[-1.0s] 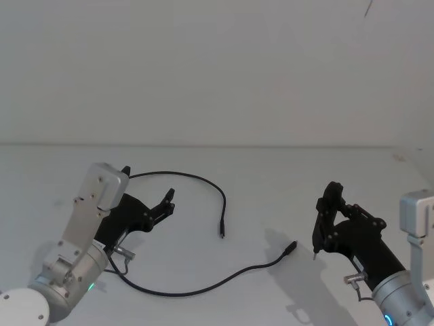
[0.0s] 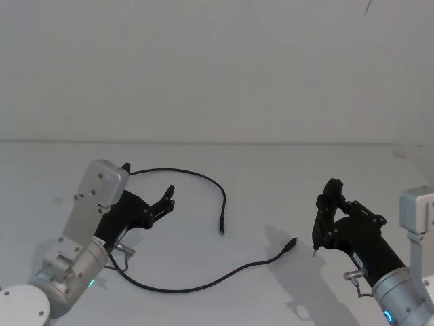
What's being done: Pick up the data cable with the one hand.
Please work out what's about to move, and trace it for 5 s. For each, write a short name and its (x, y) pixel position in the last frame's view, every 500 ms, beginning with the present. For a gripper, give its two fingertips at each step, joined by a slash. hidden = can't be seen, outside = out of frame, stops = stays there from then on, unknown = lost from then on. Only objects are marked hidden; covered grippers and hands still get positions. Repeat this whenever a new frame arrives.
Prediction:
robot's left gripper: (130, 166)/(173, 189) (135, 166)/(177, 191) (158, 170)/(195, 199) (189, 184)/(221, 216) (220, 210)/(249, 242) (233, 228)/(260, 261) (239, 238)/(267, 270) (243, 245)/(272, 275) (249, 250)/(271, 273) (256, 258)/(263, 266) (257, 261)/(259, 263)

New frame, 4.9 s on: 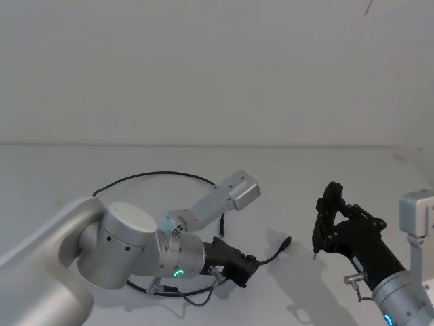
black data cable: (183, 234) (183, 231) (185, 226) (187, 221) (185, 221) stops
black test pen: (325, 217) (325, 211) (331, 187) (340, 160) (342, 150) (329, 160) (331, 156) (333, 154) (329, 157) (326, 159) (324, 160)
robot's left gripper: (257, 261)/(259, 263) (258, 259)/(260, 261) (263, 241)/(265, 243) (258, 233)/(259, 235) (252, 231)/(254, 234) stops
robot's right gripper: (322, 198)/(335, 195) (322, 195)/(336, 192) (326, 172)/(340, 168) (337, 142)/(351, 137) (341, 132)/(354, 128) (329, 138)/(341, 135) (329, 135)/(342, 131) (331, 133)/(344, 130) (327, 136)/(340, 132) (324, 139)/(336, 135) (322, 139)/(334, 136)

